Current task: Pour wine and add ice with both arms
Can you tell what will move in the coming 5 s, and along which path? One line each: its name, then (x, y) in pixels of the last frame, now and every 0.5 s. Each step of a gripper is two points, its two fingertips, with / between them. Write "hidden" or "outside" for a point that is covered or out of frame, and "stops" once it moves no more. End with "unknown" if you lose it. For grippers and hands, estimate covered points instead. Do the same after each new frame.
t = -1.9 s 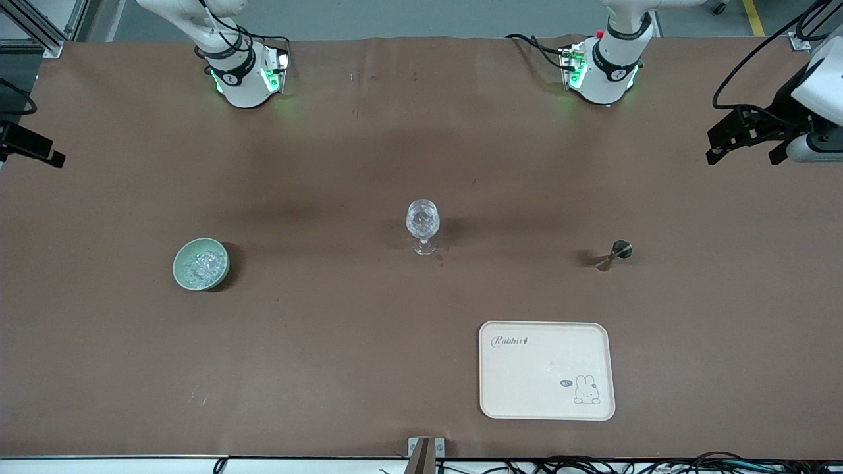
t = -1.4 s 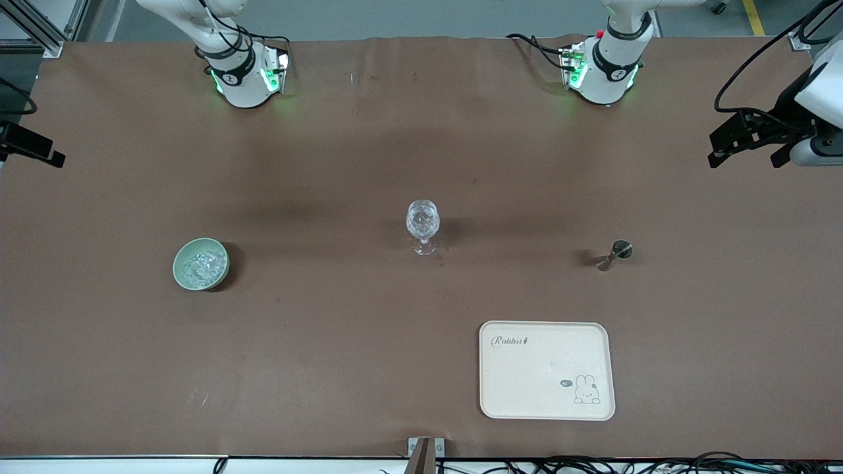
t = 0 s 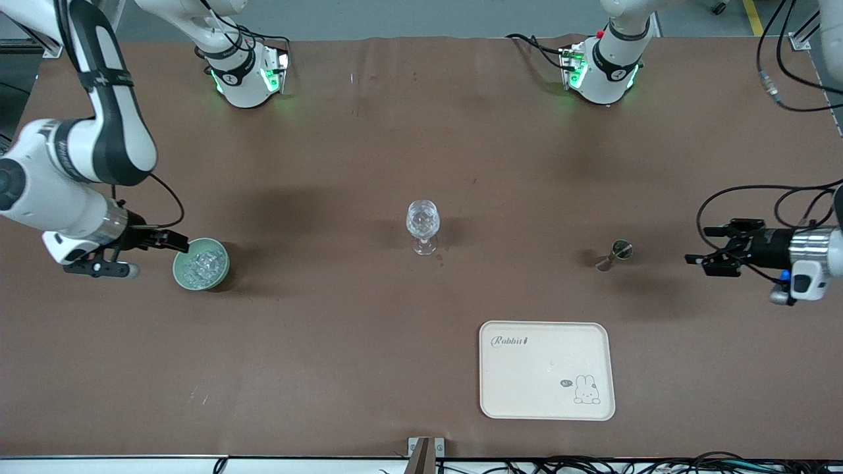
steel jigger: (615, 255) (615, 255) (615, 255) (615, 255) (614, 255) (613, 255) (610, 254) (569, 249) (519, 223) (487, 197) (453, 186)
clear ice cube: (208, 261) (208, 261) (208, 261) (208, 261) (208, 261) (208, 261) (208, 261) (208, 261) (207, 262) (196, 260) (128, 231)
robot's left gripper: (689, 258)/(705, 233) (650, 267)/(659, 240) (626, 271)/(632, 245) (614, 271)/(619, 246) (606, 266)/(610, 245) (605, 262)/(607, 250) (603, 261)/(604, 254) (561, 256)/(565, 248) (512, 233)/(516, 225) (486, 209)/(491, 201) (459, 200)/(464, 192)
robot's right gripper: (147, 246)/(184, 248) (179, 254)/(212, 255) (189, 259)/(213, 260) (195, 258)/(215, 259) (196, 257)/(215, 258) (197, 257)/(215, 258) (197, 257)/(213, 258) (197, 258)/(213, 258) (200, 259)/(209, 259) (191, 255)/(200, 255) (124, 225)/(135, 226)

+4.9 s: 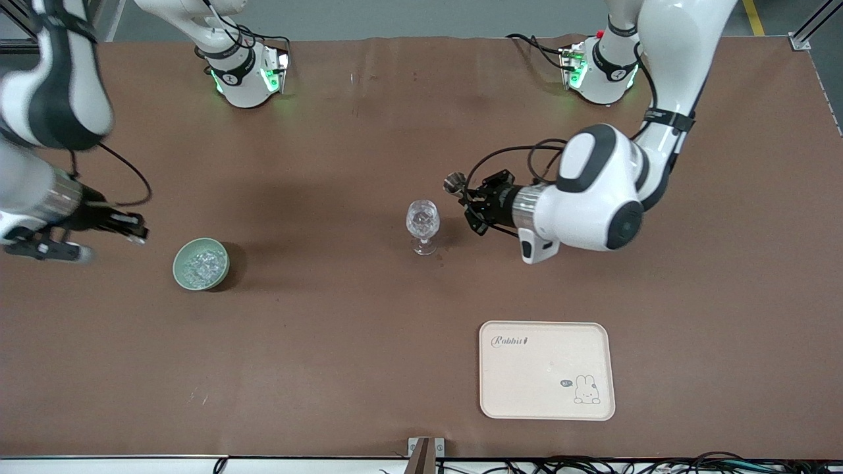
steel jigger: (454, 186) (441, 185) (437, 191) (433, 197) (431, 202) (430, 205) (439, 212) (481, 248) (520, 283) (540, 313) (559, 343)
clear ice cube: (137, 238) (56, 179) (47, 173) (38, 168) (37, 167) (37, 167) (42, 167) (67, 167) (111, 170) (249, 183) (388, 197)
robot's left gripper: (462, 201)/(466, 193) (456, 200)/(460, 191) (450, 200)/(452, 191) (453, 208)/(455, 199) (451, 212)/(453, 203) (454, 215)/(455, 207) (453, 215)/(454, 207) (451, 219)/(453, 210) (535, 300)/(535, 290) (549, 339)/(548, 330) (553, 354)/(550, 345)
robot's right gripper: (134, 233)/(144, 234) (54, 170)/(67, 172) (43, 158)/(57, 160) (39, 159)/(53, 161) (39, 160)/(53, 161) (38, 160)/(52, 162) (38, 161)/(52, 162) (39, 161)/(53, 162) (113, 158)/(127, 160) (276, 164)/(289, 166) (375, 192)/(386, 195)

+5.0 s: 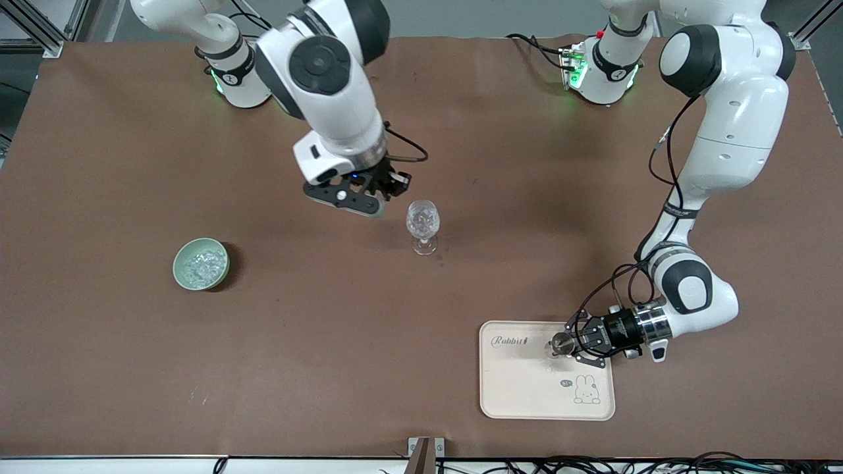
clear ice cube: (391, 198) (422, 206) (427, 210) (427, 213) (427, 213) (427, 213) (425, 217) stops
robot's left gripper: (553, 354)/(550, 345) (565, 359)/(561, 351) (565, 364)/(557, 346) (594, 369)/(581, 331) (641, 334)/(644, 297) (652, 280)/(679, 254) (688, 212)/(738, 204) (693, 162)/(751, 161) (694, 139)/(751, 142) stops
robot's right gripper: (377, 192)/(388, 195) (414, 193)/(424, 197) (421, 197)/(431, 200) (421, 199)/(430, 203) (421, 199)/(431, 203) (421, 198)/(432, 202) (410, 191)/(444, 204) (382, 197)/(423, 213) (220, 187)/(270, 205) (64, 162)/(122, 176) (19, 170)/(78, 178)

